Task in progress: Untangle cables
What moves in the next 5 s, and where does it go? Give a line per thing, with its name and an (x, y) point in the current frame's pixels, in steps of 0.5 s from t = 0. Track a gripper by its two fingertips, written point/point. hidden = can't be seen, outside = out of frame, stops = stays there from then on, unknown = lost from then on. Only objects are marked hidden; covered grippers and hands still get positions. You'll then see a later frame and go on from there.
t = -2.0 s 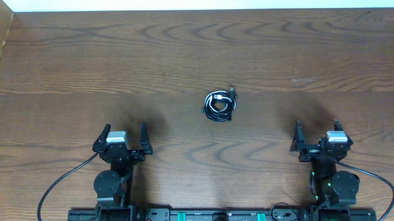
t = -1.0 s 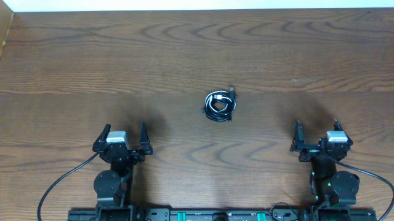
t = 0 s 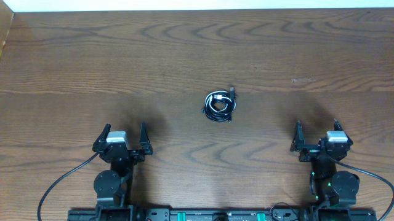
robot's left gripper: (110, 125)/(142, 123) (110, 125)/(142, 123) (117, 121)/(146, 119) (108, 140)/(143, 137) (125, 135)/(155, 126) (130, 135)/(159, 124) stops
robot's right gripper: (298, 123)/(333, 122) (298, 123)/(333, 122) (298, 123)/(333, 122) (298, 123)/(333, 122) (296, 122)/(330, 121) (280, 138)/(303, 117) (275, 116)/(300, 105) (229, 114)/(249, 109) (230, 92)/(249, 93) (223, 104)/(236, 105) (227, 110)/(234, 111)

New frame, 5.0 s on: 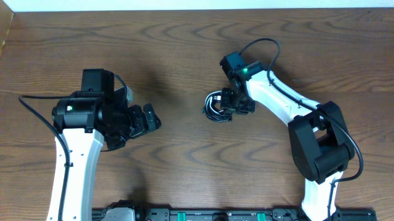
black cable: (220, 107) (218, 112) (217, 114) (218, 115) (221, 115) (226, 114) (226, 97) (226, 95) (234, 101) (218, 92) (217, 96)
white cable: (219, 103) (216, 111) (214, 114) (215, 115) (219, 115) (223, 115) (222, 98) (217, 92) (217, 96) (204, 99) (206, 102)
robot's right gripper: (227, 110)/(234, 111) (228, 110)/(230, 110) (226, 105)/(227, 106) (221, 115)/(234, 115) (230, 114)/(230, 114) (229, 101)/(229, 101) (232, 66)/(232, 66) (223, 68)/(223, 68) (245, 72)/(245, 72) (228, 61)/(228, 61) (219, 66)/(219, 66)

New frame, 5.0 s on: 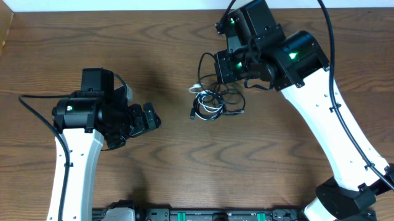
black cable: (217, 96) (220, 95) (223, 93) (227, 92) (236, 97) (246, 94) (252, 86) (248, 80) (249, 77) (244, 87) (255, 98)
white cable: (206, 102) (207, 101) (208, 101) (210, 101) (218, 104) (224, 106) (228, 108) (229, 103) (229, 99) (232, 110) (234, 110)
robot's right gripper: (219, 66)/(219, 66) (224, 68)/(224, 68) (244, 70)/(244, 70) (263, 42)/(263, 42) (262, 58)/(262, 58) (278, 38)/(278, 38) (305, 22)/(305, 22) outside outside outside (360, 27)/(360, 27)

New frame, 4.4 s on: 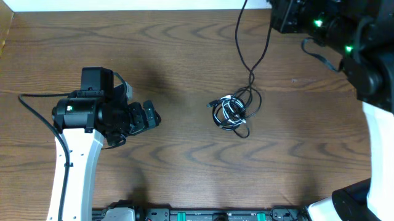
black cable: (243, 85) (254, 97) (265, 108) (268, 111) (271, 109) (272, 109) (272, 109) (271, 108) (257, 98) (244, 87) (240, 87)
robot's right gripper: outside (363, 21)/(363, 21) (345, 41)/(347, 41) (296, 72)/(334, 77) (275, 102)/(308, 105) (265, 114)/(291, 119) (268, 118)/(291, 126) (276, 121)/(276, 121) (272, 80)/(272, 80) (287, 26)/(287, 26) (279, 47)/(293, 54)

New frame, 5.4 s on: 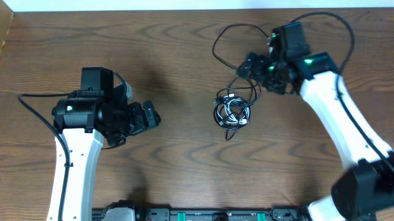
black cable: (240, 87) (240, 87) (239, 86) (233, 84) (239, 87) (252, 92) (257, 95) (252, 92) (248, 91) (251, 95) (252, 99)
white cable: (233, 110) (233, 110) (233, 110) (236, 105) (241, 105) (247, 109) (249, 112) (245, 111) (241, 111) stops
robot's left gripper: (130, 128)/(159, 117) (130, 128)/(159, 117) (130, 128)/(159, 117) (130, 128)/(159, 117) (130, 128)/(159, 117) (130, 128)/(159, 117) (130, 128)/(159, 117) (128, 131)/(157, 120) (130, 135)/(159, 124) stops
robot's right gripper: (236, 71)/(260, 83) (223, 77)/(244, 94) (232, 87)/(235, 90) (230, 44)/(230, 44) outside outside outside (295, 31)/(295, 31) (298, 40)/(317, 46) (255, 63)/(289, 67) (245, 88)/(273, 89)

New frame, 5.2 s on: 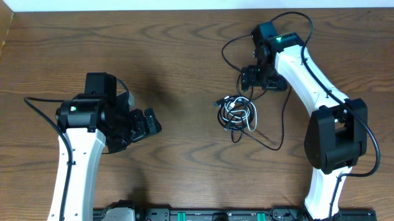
black cable: (252, 99) (252, 99) (249, 96) (248, 88) (251, 88) (251, 89) (251, 89) (251, 89) (248, 87) (251, 84) (254, 80)
white cable: (240, 112) (240, 112) (241, 115) (248, 109) (253, 106) (253, 106) (253, 106) (253, 106) (248, 108) (256, 106) (263, 104)
robot's right gripper: (245, 88)/(271, 89) (259, 86)/(266, 86) (266, 60)/(266, 60) outside (284, 22)/(310, 24) (243, 59)/(275, 56) (232, 84)/(256, 78) (236, 85)/(236, 85) (239, 58)/(239, 58) outside outside

